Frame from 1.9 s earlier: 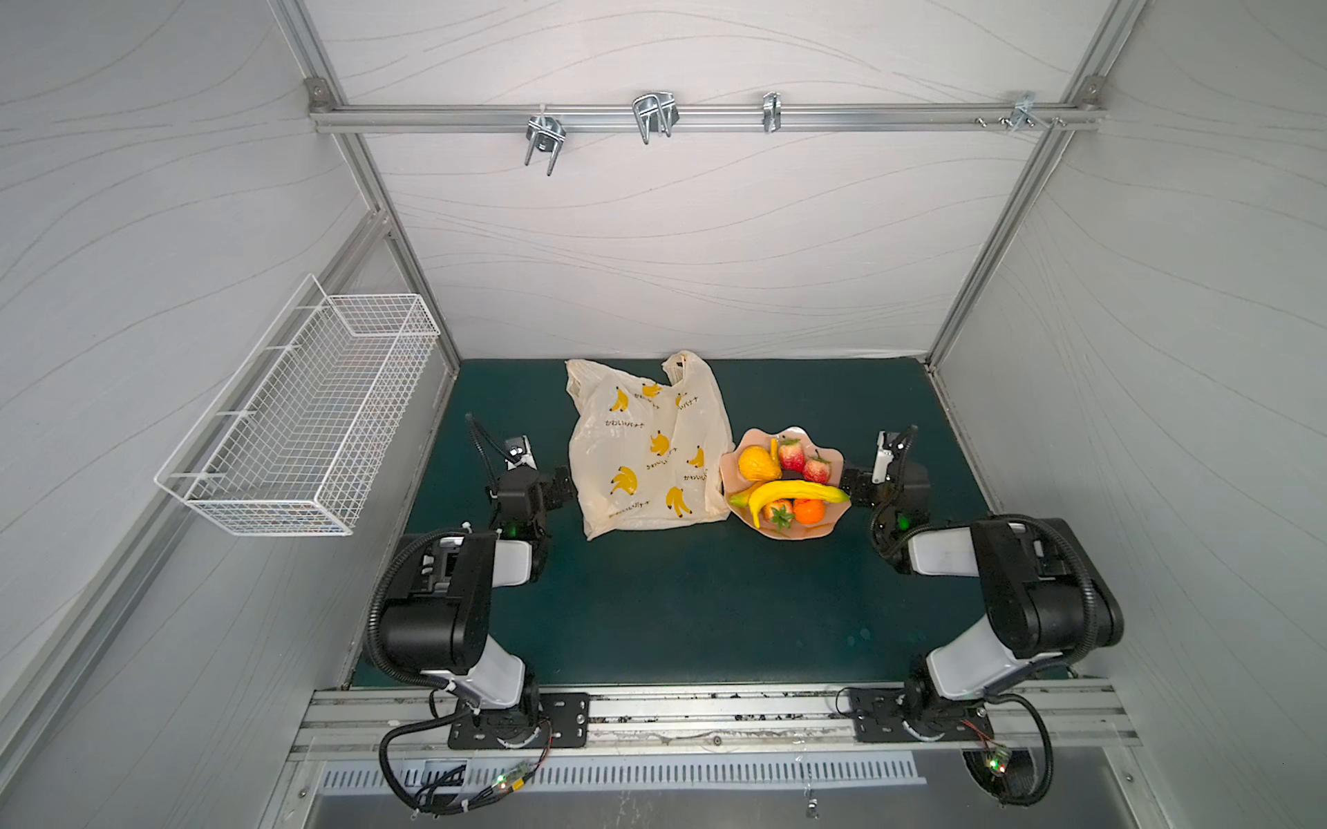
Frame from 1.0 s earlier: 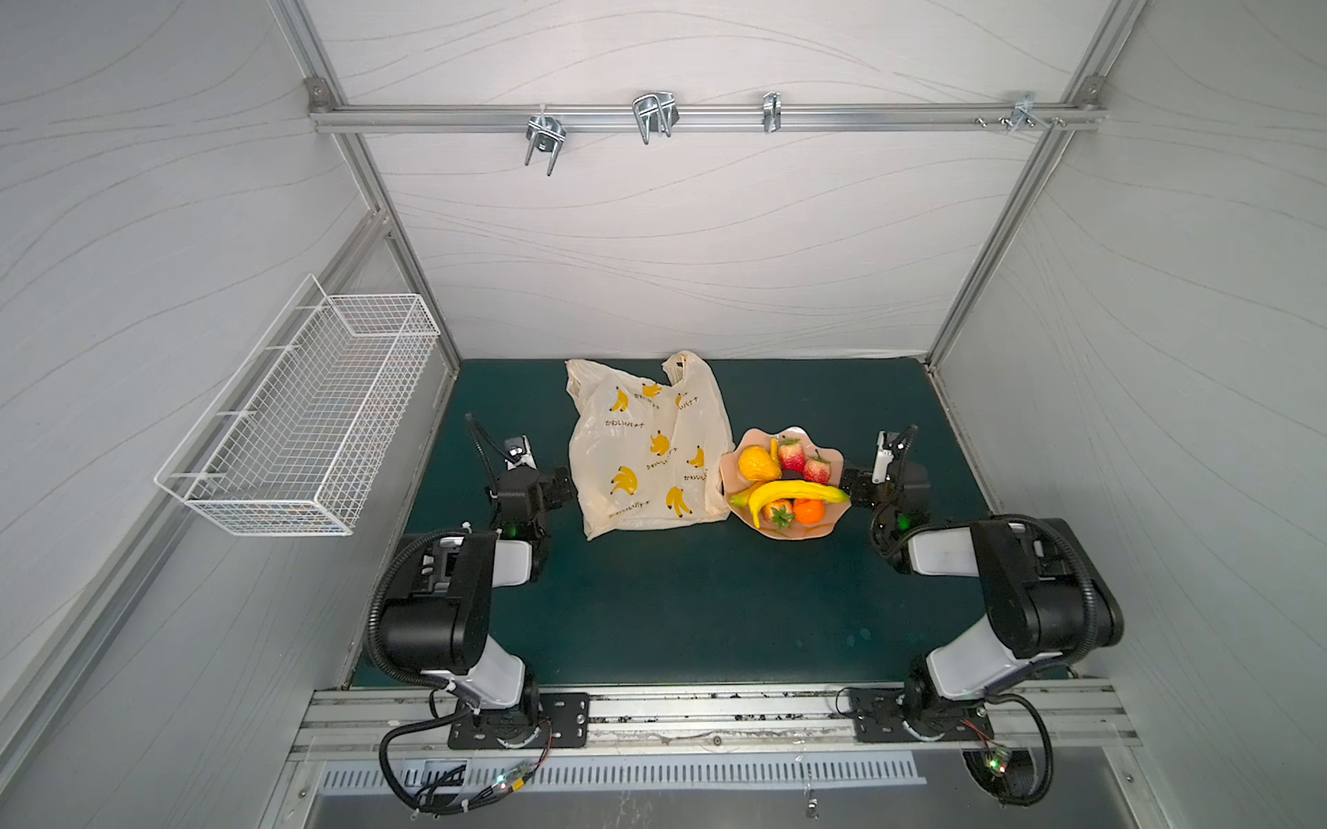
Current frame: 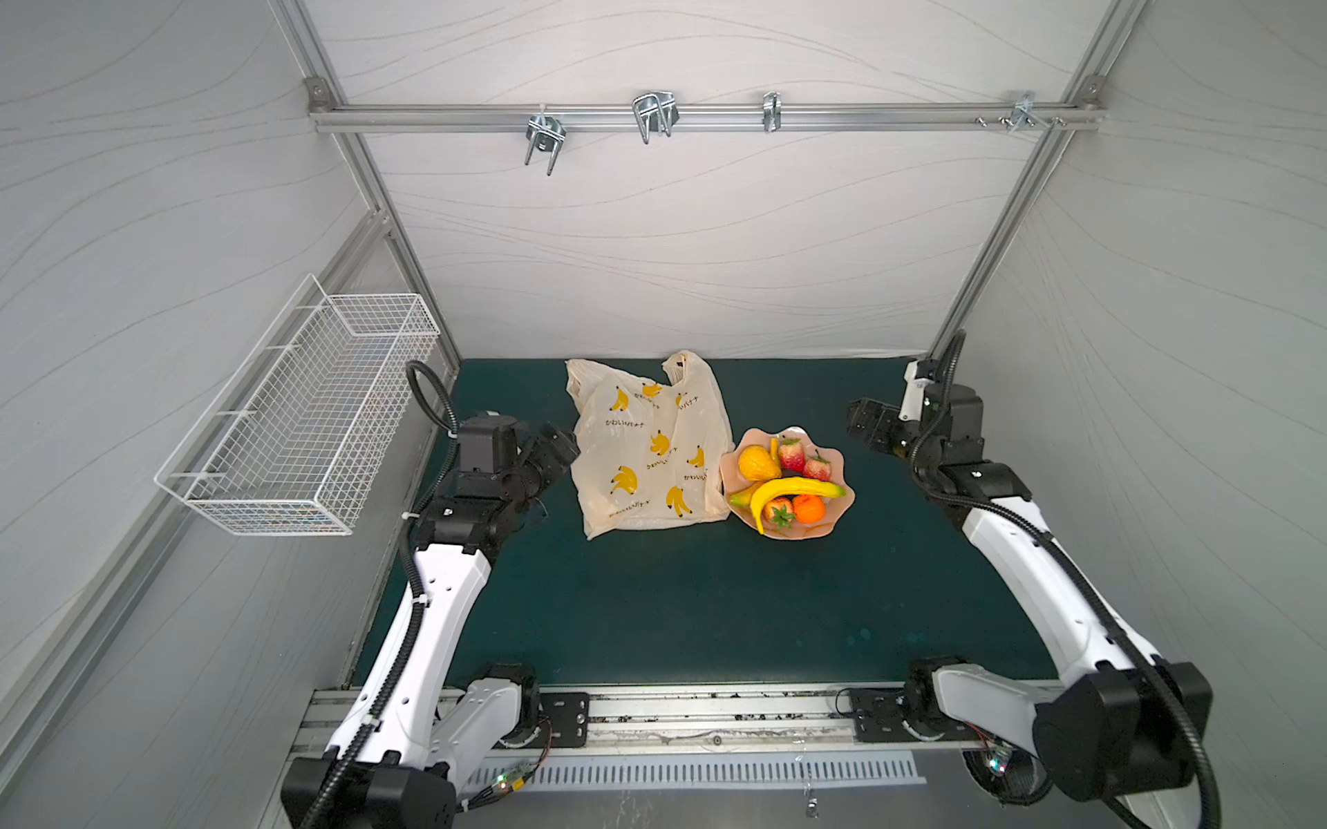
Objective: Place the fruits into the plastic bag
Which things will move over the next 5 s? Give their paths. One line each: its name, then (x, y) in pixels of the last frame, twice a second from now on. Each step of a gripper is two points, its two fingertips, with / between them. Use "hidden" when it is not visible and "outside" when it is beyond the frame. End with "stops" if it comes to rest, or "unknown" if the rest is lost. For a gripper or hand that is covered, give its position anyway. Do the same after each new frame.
banana-print plastic bag: (649, 450) (649, 450) (649, 448) (632, 464) (610, 492) (607, 493) (605, 493) (594, 511) (583, 553) (576, 570) (576, 570)
left gripper: (576, 450)/(552, 427) (603, 591)/(624, 528) (620, 562)/(630, 520) (574, 550)/(578, 537) (531, 540)/(539, 533) (574, 504)/(593, 501) (655, 493)/(693, 491) (644, 540)/(659, 539) (611, 575)/(634, 571) (604, 530)/(646, 525) (620, 521)/(655, 521)
right gripper: (846, 429)/(854, 406) (782, 477)/(782, 458) (775, 495)/(773, 479) (772, 494)/(770, 479) (774, 497)/(772, 482) (780, 498)/(778, 483) (794, 493)/(790, 479) (807, 476)/(804, 458) (806, 463)/(804, 446) (803, 474)/(802, 457) (799, 502)/(798, 485)

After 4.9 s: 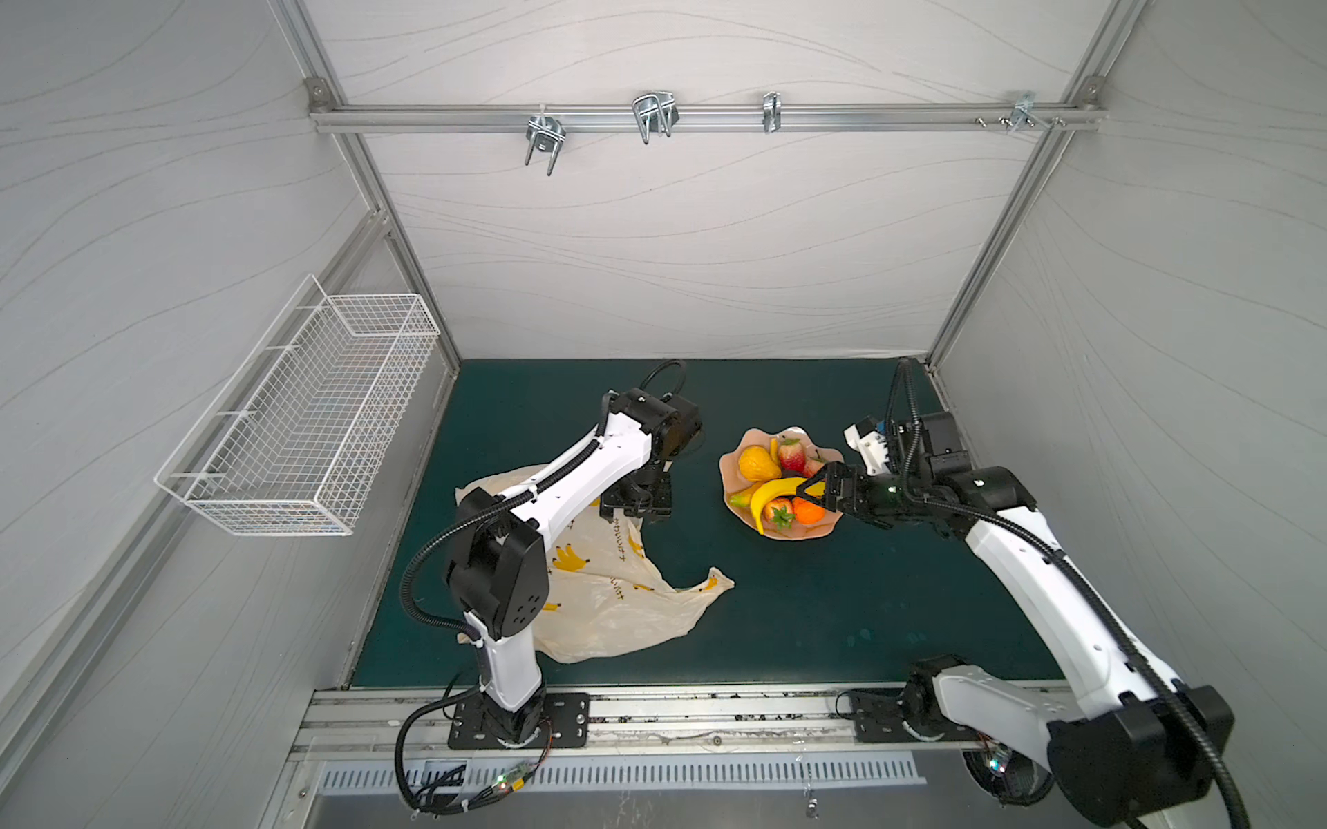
banana-print plastic bag: (576, 570) (578, 571) (580, 574) (583, 574) (585, 574) (585, 574) (585, 572) (591, 570) (601, 572) (608, 568) (615, 566)
curved bright yellow banana: (788, 491) (784, 490) (782, 491) (780, 490) (779, 489) (778, 490) (784, 493) (781, 475) (719, 473) (700, 507) (693, 541)
left gripper: (620, 516)/(659, 516) (622, 528)/(644, 528) (626, 527)/(636, 527) (627, 524)/(636, 524) (626, 524)/(634, 524) (626, 524)/(634, 524) (624, 524)/(632, 524) (623, 525)/(631, 524) (628, 526)/(636, 524) (630, 519)/(639, 517) (634, 508)/(642, 506)
right gripper: (800, 499)/(800, 483) (803, 510)/(792, 482) (814, 515)/(788, 476) (808, 512)/(786, 473) (803, 507)/(785, 473) (800, 501)/(784, 475) (802, 492)/(790, 475) (790, 472)/(781, 458) (712, 482)/(708, 464) (691, 522)/(685, 504) (688, 557)/(682, 540)

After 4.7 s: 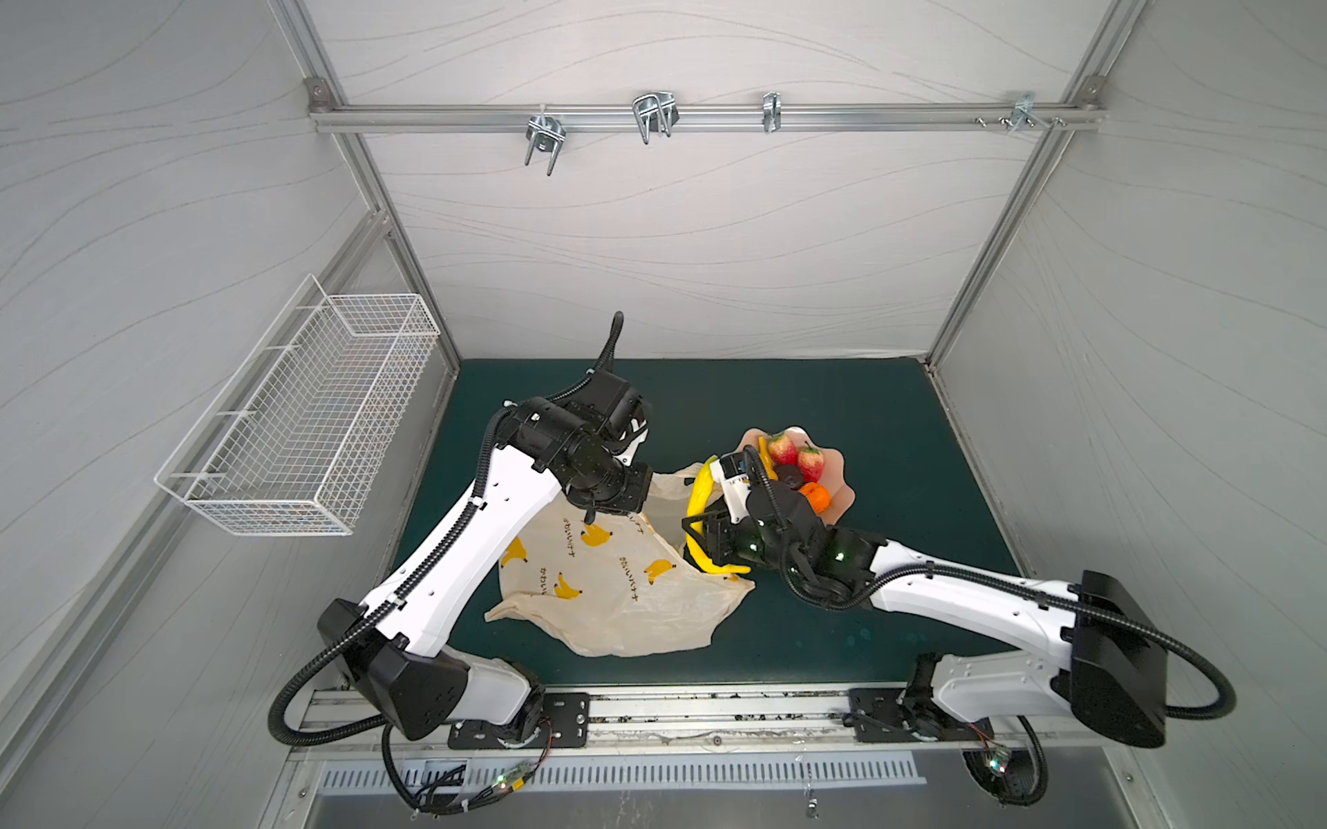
banana-print plastic bag: (612, 566) (618, 566) (617, 549) (613, 548) (603, 566) (604, 572) (610, 574) (620, 574) (661, 568) (678, 568) (674, 576)
curved bright yellow banana: (699, 524) (688, 551) hidden hidden hidden hidden hidden hidden hidden hidden hidden
left gripper: (630, 514)/(639, 512) (637, 504)/(645, 502) (640, 506)/(649, 503) (644, 509)/(653, 505) (643, 516)/(651, 512) (645, 520)/(653, 516) (650, 519)/(659, 515) (657, 516)/(666, 512) (670, 495)/(676, 489) (657, 512)/(663, 506) (632, 520)/(639, 514)
right gripper: (690, 541)/(684, 522) (686, 568)/(680, 551) (662, 556)/(657, 540) (643, 546)/(640, 529) (630, 546)/(630, 528) (632, 554)/(629, 531) (639, 555)/(634, 528) (657, 553)/(651, 522) (707, 520)/(701, 493) (730, 531)/(719, 506) (726, 531)/(717, 510)

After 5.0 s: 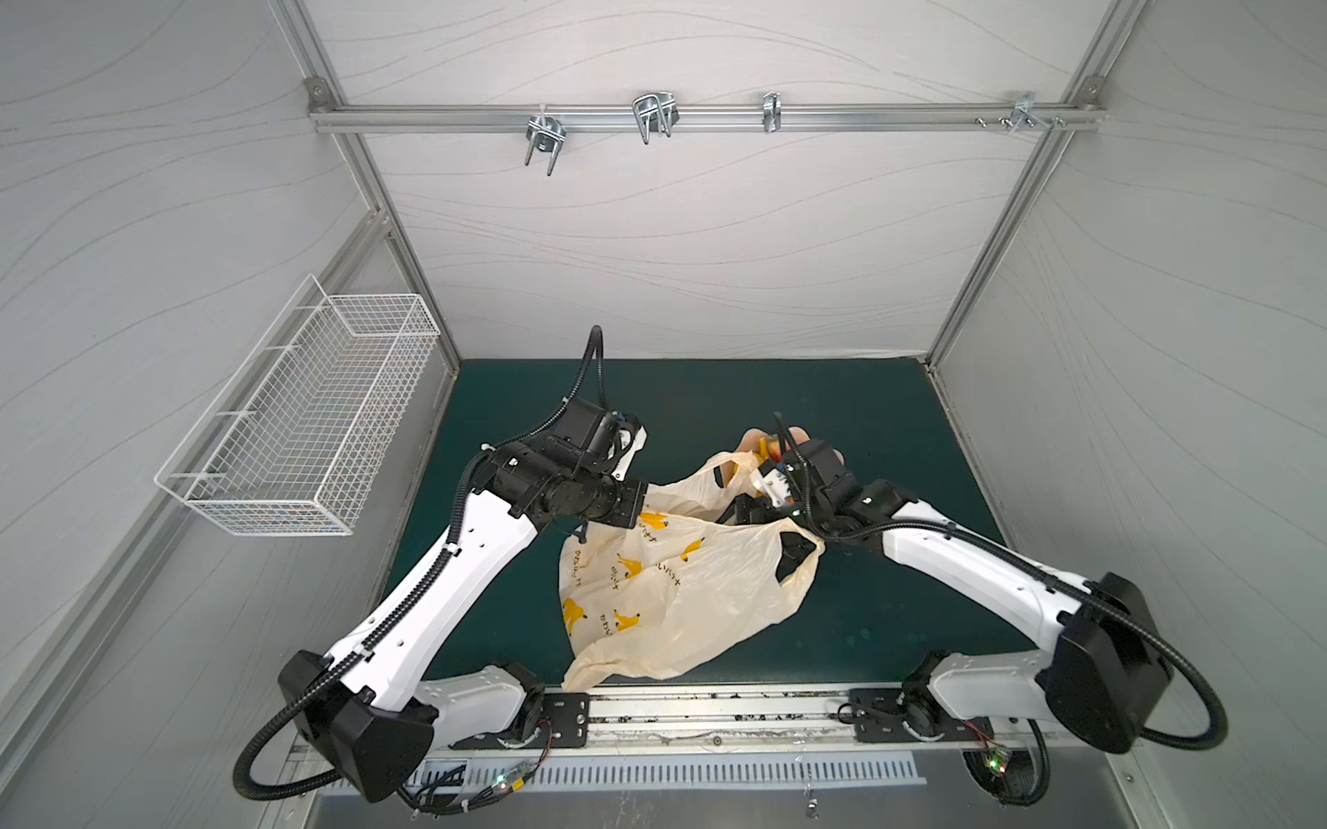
banana-print plastic bag: (674, 576) (653, 570) (637, 582) stops
yellow mango: hidden hidden (755, 470) (755, 470) (755, 470) (755, 470) (755, 470) (755, 470) (755, 469) (757, 461) (775, 452)
right gripper: (726, 531)/(717, 510) (701, 516)/(682, 493) (713, 497)/(690, 477) (749, 494)/(730, 473) (777, 492)/(759, 472) (770, 489)/(747, 472) (763, 483)/(736, 469) (765, 483)/(736, 471) (765, 482)/(737, 471) (768, 473)/(741, 463) (784, 463)/(760, 449)

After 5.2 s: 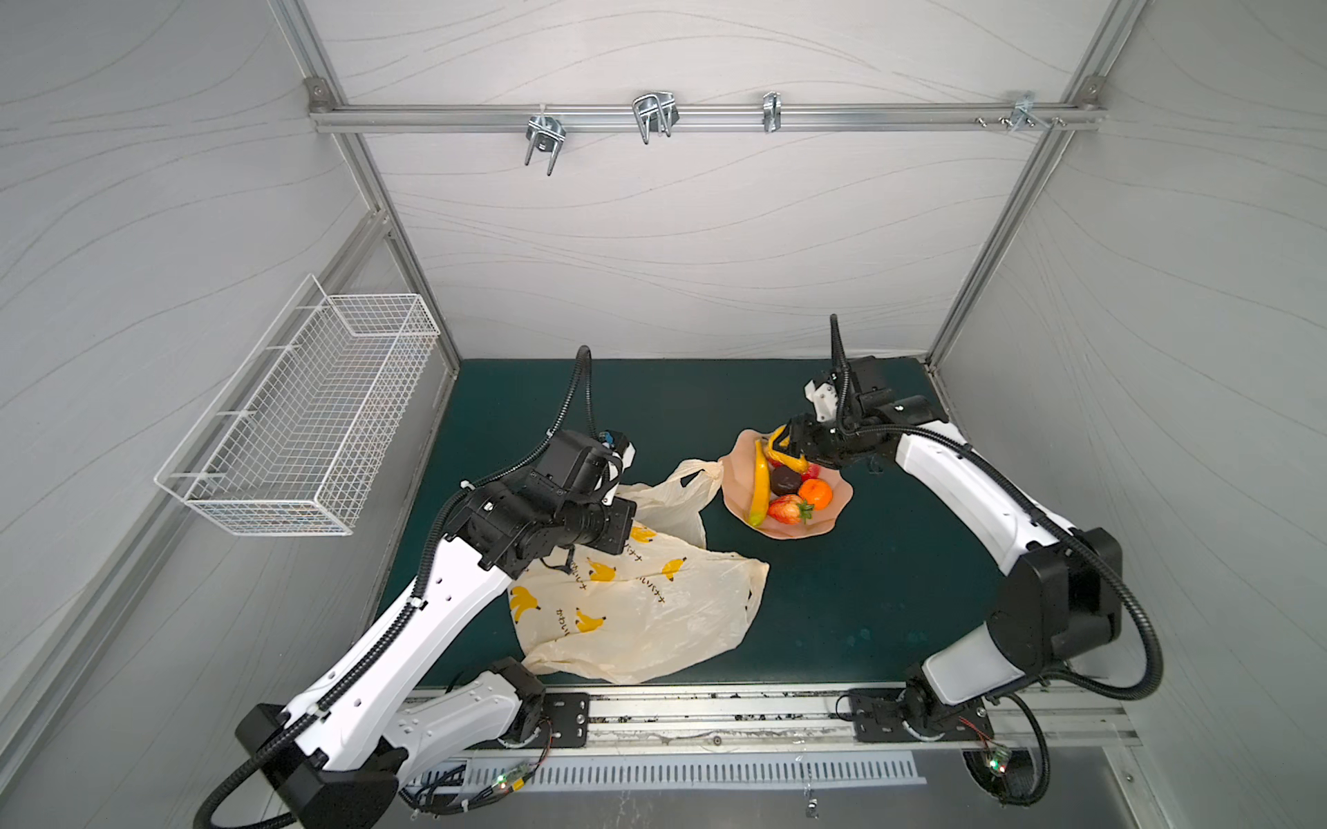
yellow mango: (786, 450) (775, 470) (718, 517) (704, 540) (703, 551) hidden hidden hidden hidden hidden hidden
right gripper: (794, 460)/(771, 444) (785, 478)/(767, 463) (726, 524)/(708, 511) (708, 551)/(694, 535) (693, 561)/(684, 541) (669, 555)/(662, 532) (645, 548)/(641, 522) (646, 544)/(641, 515) (660, 536)/(651, 507) (698, 528)/(679, 505) (772, 502)/(744, 478)

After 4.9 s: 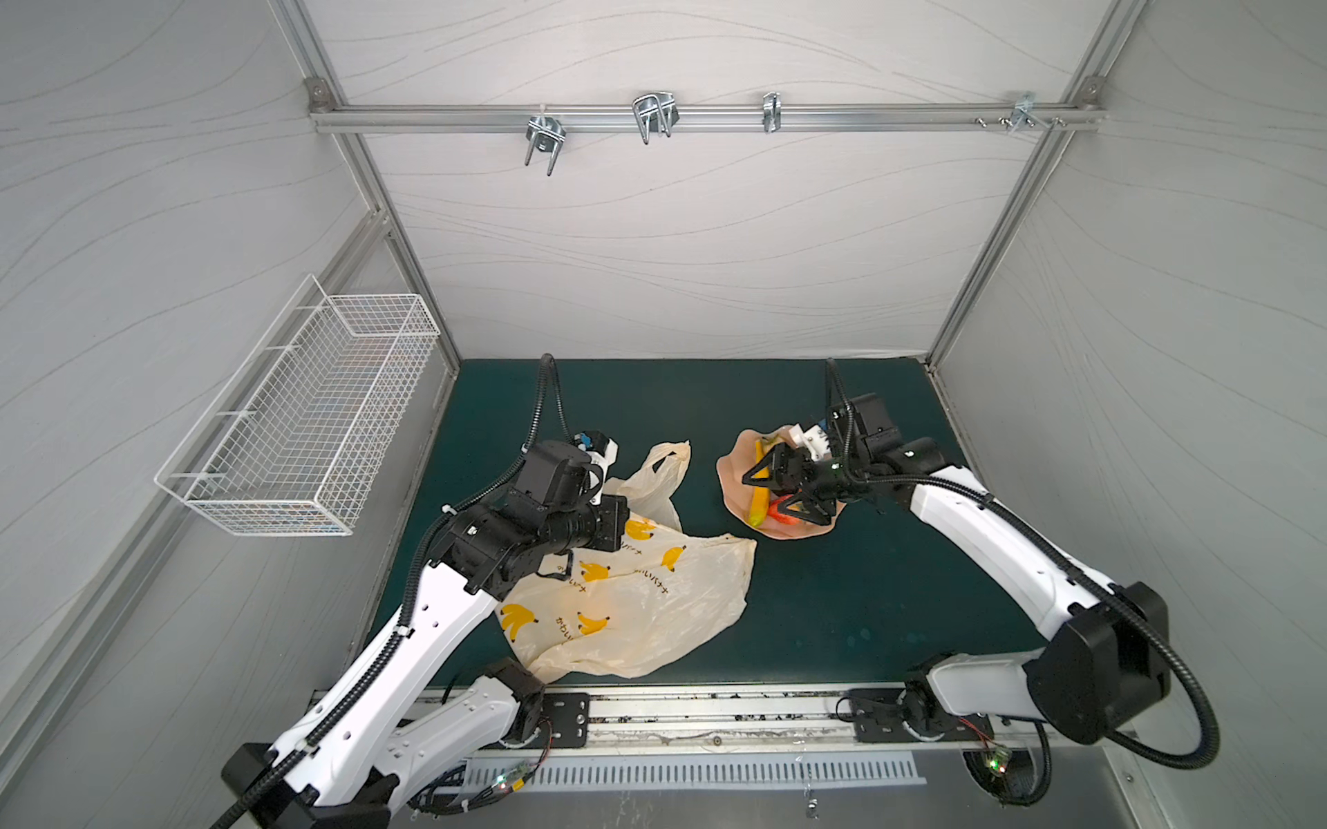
long golden banana: (759, 483) (759, 483) (759, 483) (759, 483) (759, 483) (761, 479) (750, 454) (715, 463) (686, 499) (689, 536) hidden
right gripper: (771, 504)/(742, 479) (775, 493)/(749, 475) (771, 487)/(742, 481) (771, 490)/(746, 486) (769, 491)/(746, 489) (771, 487)/(751, 485) (757, 467)/(737, 459) (720, 478)/(701, 468) (690, 512)/(674, 502) (693, 547)/(677, 537) (673, 559)/(661, 546)

